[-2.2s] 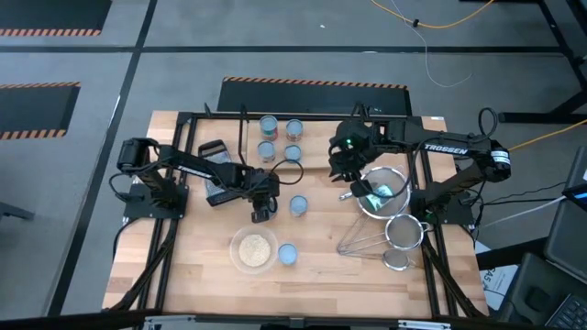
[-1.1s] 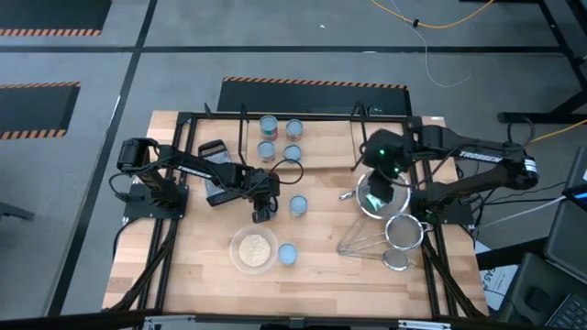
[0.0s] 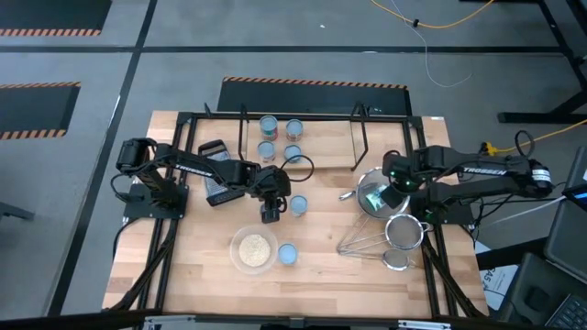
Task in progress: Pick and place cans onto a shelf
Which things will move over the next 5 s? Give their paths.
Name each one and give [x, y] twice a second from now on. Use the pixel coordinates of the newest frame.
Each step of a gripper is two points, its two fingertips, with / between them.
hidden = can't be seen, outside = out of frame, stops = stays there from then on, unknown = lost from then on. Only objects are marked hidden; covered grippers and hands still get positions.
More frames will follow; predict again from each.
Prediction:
teal-labelled can: [380, 197] [378, 197] [374, 200] [369, 203] stops
large mesh strainer: [377, 201] [376, 201] [372, 201] [367, 201] stops
robot's left gripper: [284, 197]/[284, 203] [284, 197]/[284, 203] [284, 197]/[284, 203] [284, 197]/[284, 203] [287, 197]/[287, 203] [313, 199]/[312, 205] [325, 208]/[323, 215] [360, 217]/[359, 223] [368, 214]/[367, 220] [365, 218]/[364, 224] [363, 208]/[363, 214]
robot's right gripper: [394, 194]/[397, 191] [391, 191]/[394, 188] [390, 190]/[393, 188] [385, 199]/[388, 197] [378, 195]/[380, 192] [377, 186]/[379, 184] [377, 185]/[379, 183] [377, 185]/[379, 182] [377, 185]/[379, 182] [377, 184]/[380, 181] [375, 190]/[377, 188]

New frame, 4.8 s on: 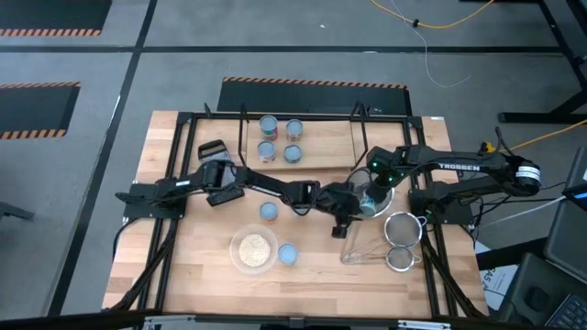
robot's left gripper: [364, 214]/[363, 220] [362, 208]/[361, 214] [362, 203]/[361, 209] [360, 198]/[361, 204] stops
robot's right gripper: [377, 188]/[379, 185] [374, 193]/[376, 190] [368, 189]/[369, 186] [366, 191]/[368, 189] [366, 191]/[368, 188] [368, 202]/[369, 200] [369, 203]/[371, 199] [379, 207]/[382, 202] [377, 209]/[381, 204] [375, 215]/[378, 209] [373, 210]/[377, 204]

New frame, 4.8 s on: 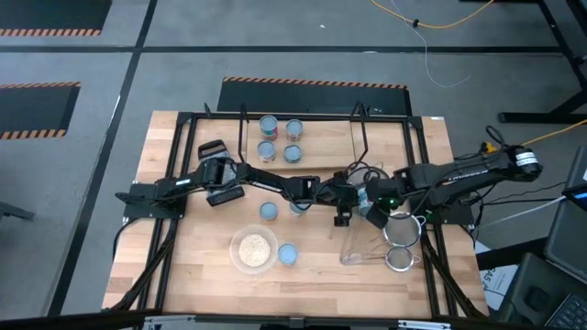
robot's left gripper: [360, 198]/[360, 204] [360, 198]/[360, 204] [360, 196]/[360, 202] [360, 197]/[360, 202] [360, 197]/[361, 202] [361, 198]/[361, 203] [360, 196]/[361, 201] [360, 193]/[360, 199] [347, 186]/[347, 192] stops
robot's right gripper: [373, 212]/[377, 206] [373, 207]/[376, 203] [375, 205]/[375, 205] [375, 205]/[376, 204] [375, 205]/[377, 203] [376, 205]/[378, 203] [376, 202]/[376, 202] [375, 201]/[375, 201] [369, 196]/[369, 196] [368, 201]/[369, 199] [366, 206]/[371, 198]

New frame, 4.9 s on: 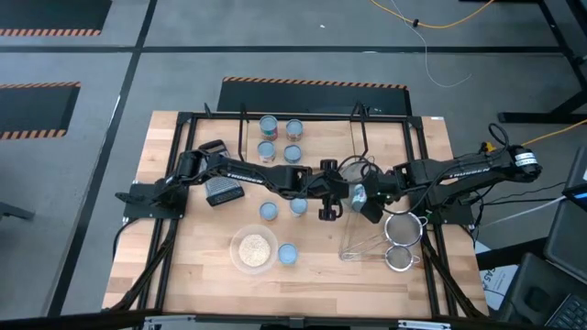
teal-labelled can: [360, 197] [359, 197] [359, 197] [358, 198] [354, 200] [351, 201] [345, 181] [332, 154] [327, 159] [324, 173] [321, 186]
robot's left gripper: [345, 187]/[345, 193] [345, 187]/[345, 193] [345, 187]/[345, 193] [345, 187]/[345, 193] [345, 187]/[345, 193] [339, 179]/[338, 186] [295, 162]/[295, 169] [264, 174]/[265, 181] [263, 179]/[263, 185] stops
robot's right gripper: [366, 206]/[371, 199] [365, 207]/[370, 200] [365, 205]/[370, 199] [366, 204]/[369, 200] [367, 202]/[367, 202] [368, 203]/[369, 202] [363, 182]/[363, 182] [349, 150]/[349, 150] [330, 140]/[330, 139] [330, 151]/[330, 151] [335, 182]/[335, 182]

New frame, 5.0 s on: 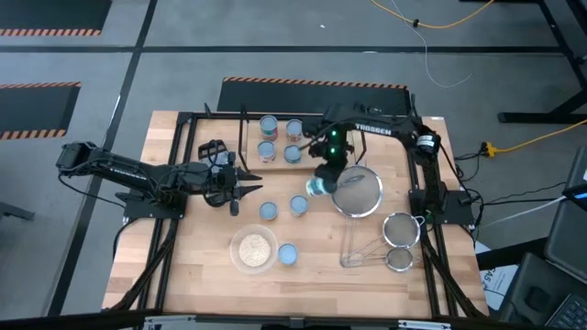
teal-labelled can: [321, 186] [328, 201] [336, 216] stops
robot's right gripper: [335, 182]/[335, 182] [345, 207]/[345, 206] [354, 215]/[355, 214] [350, 215]/[351, 214] [349, 215]/[349, 214] [348, 215]/[349, 213] [347, 215]/[349, 212] [342, 212]/[344, 208] [332, 218]/[334, 213] [329, 222]/[330, 217] [328, 222]/[330, 217]

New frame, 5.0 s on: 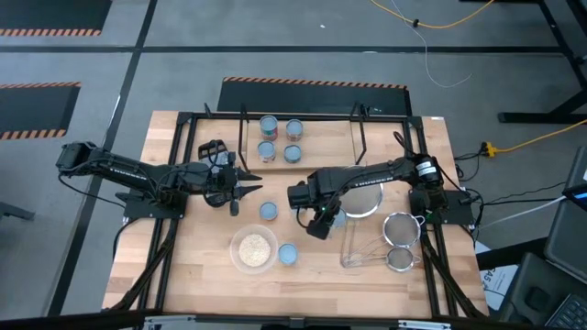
teal-labelled can: [336, 218] [336, 218] [336, 218] [336, 218] [337, 218] [337, 218] [334, 214] [330, 209] [317, 176] [305, 132] [308, 132]
robot's right gripper: [328, 222]/[330, 217] [328, 222]/[330, 218] [328, 223]/[331, 218] [326, 220]/[330, 216] [330, 221]/[333, 217] [330, 221]/[333, 218] [332, 220]/[332, 219] [328, 217]/[328, 216] [319, 180]/[319, 180] [321, 137]/[321, 137] [323, 123]/[323, 123]

